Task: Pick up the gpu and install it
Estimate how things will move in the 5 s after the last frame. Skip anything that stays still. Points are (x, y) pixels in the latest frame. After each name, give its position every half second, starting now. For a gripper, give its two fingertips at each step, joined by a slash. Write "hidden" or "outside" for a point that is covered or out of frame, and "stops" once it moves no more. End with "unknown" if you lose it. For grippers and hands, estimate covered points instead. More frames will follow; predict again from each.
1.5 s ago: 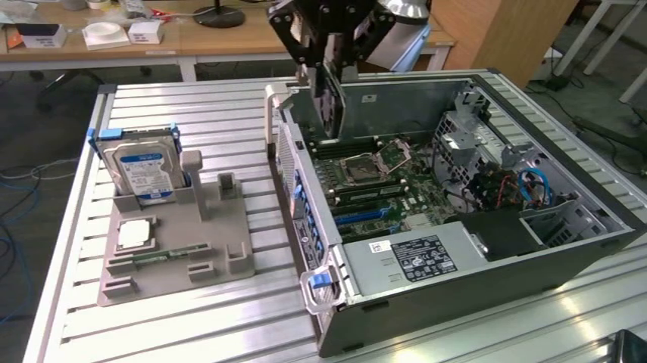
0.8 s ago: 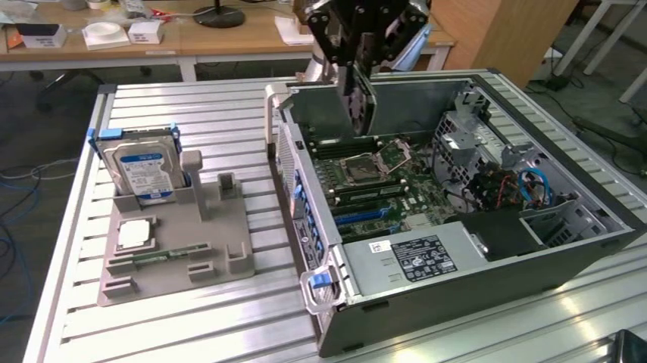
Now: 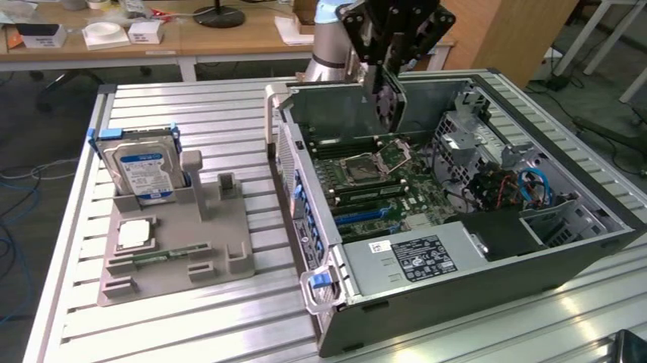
graphics card: (385, 93) (399, 91) (413, 89) (426, 87) (438, 86) (448, 86) stops
black robot gripper: (375, 91)/(387, 89) (390, 89)/(402, 87) (405, 88)/(416, 86) (418, 87)/(429, 85) (431, 87)/(441, 84) (441, 87)/(451, 84) stops

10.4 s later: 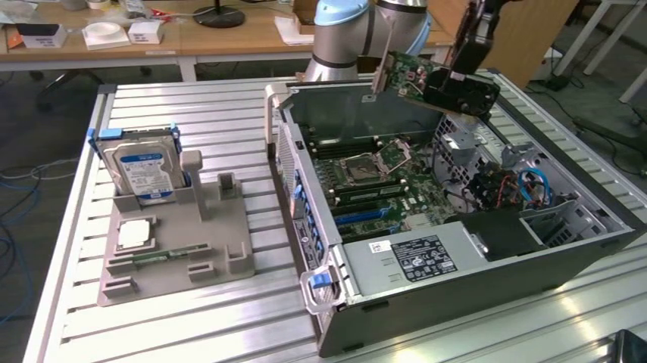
graphics card: (440, 86) (439, 87) (437, 89) (435, 91) (433, 93) (433, 94) (432, 94) (430, 96) (428, 99) (423, 107) (418, 115)
black robot gripper: (451, 93)/(453, 88) (451, 94)/(453, 89) (451, 95)/(452, 90) (451, 97)/(451, 92) (451, 98)/(450, 93) (451, 99)/(450, 94) (450, 100)/(449, 94) (448, 101)/(447, 96) (446, 104)/(444, 99) (441, 111)/(438, 106) (435, 119)/(433, 114)

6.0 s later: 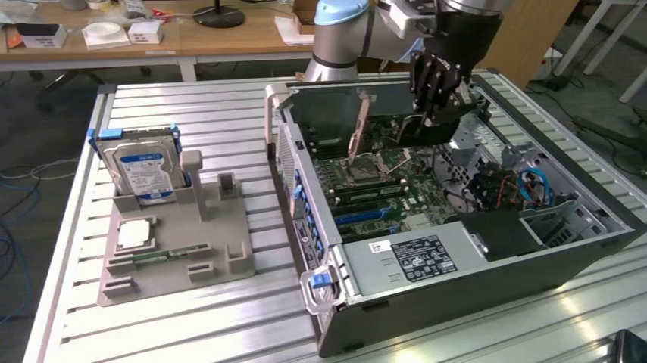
graphics card: (407, 131) (404, 137) (399, 142) (393, 146) (390, 149) (388, 151) (387, 152) (384, 156) (380, 161) (377, 166) (377, 171)
black robot gripper: (425, 134)/(423, 129) (421, 139)/(419, 134) (416, 143)/(414, 138) (410, 147)/(408, 142) (407, 150)/(405, 145) (405, 152)/(403, 147) (405, 153)/(403, 148) (401, 157)/(399, 152) (397, 162)/(395, 157) (393, 167)/(391, 162) (393, 172)/(391, 167)

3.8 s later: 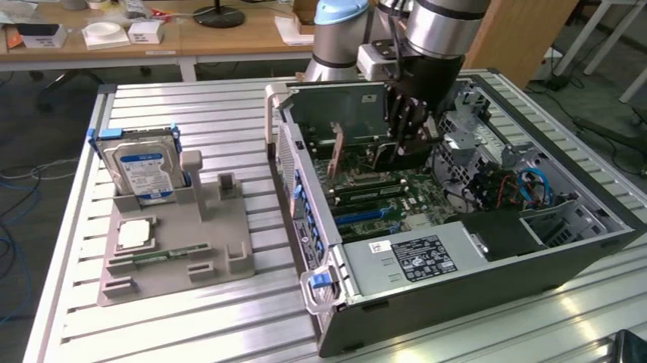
graphics card: (381, 159) (378, 164) (377, 169) (377, 174) (377, 178) (376, 181) (375, 185) (374, 187) (372, 190) (370, 193) (369, 196)
black robot gripper: (398, 160)/(396, 155) (395, 165)/(393, 160) (393, 170)/(391, 165) (393, 175)/(391, 170) (393, 179)/(391, 174) (392, 182)/(390, 177) (392, 185)/(390, 180) (390, 187)/(388, 182) (388, 190)/(386, 185) (386, 193)/(384, 188) (384, 195)/(382, 190)

